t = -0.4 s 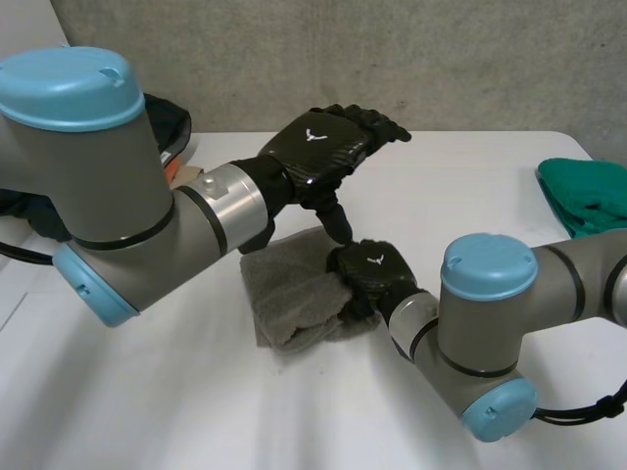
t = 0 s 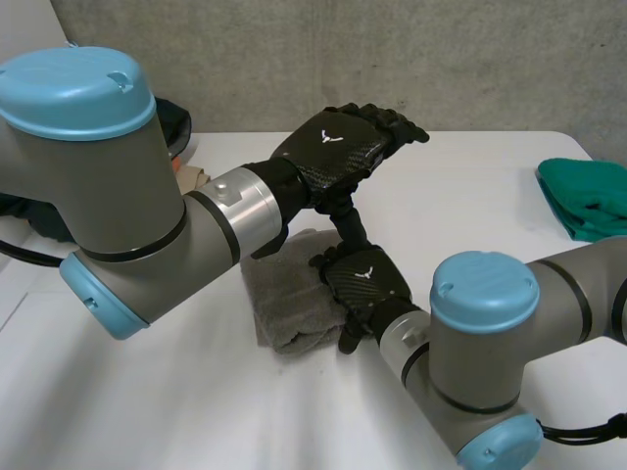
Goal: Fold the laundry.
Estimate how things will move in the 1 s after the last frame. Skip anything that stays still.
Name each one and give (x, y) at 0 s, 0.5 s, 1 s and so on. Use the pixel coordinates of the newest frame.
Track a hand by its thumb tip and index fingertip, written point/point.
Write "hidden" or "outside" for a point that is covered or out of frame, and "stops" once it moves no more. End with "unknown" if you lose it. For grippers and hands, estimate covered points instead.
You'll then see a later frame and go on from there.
gray-brown folded towel: (303, 291) (303, 291) (299, 276)
left robot hand: (361, 248)/(426, 139) (356, 245)/(419, 138) (347, 238)/(408, 130)
right robot hand: (346, 350)/(312, 263) (345, 345)/(315, 267) (329, 299)/(312, 251)

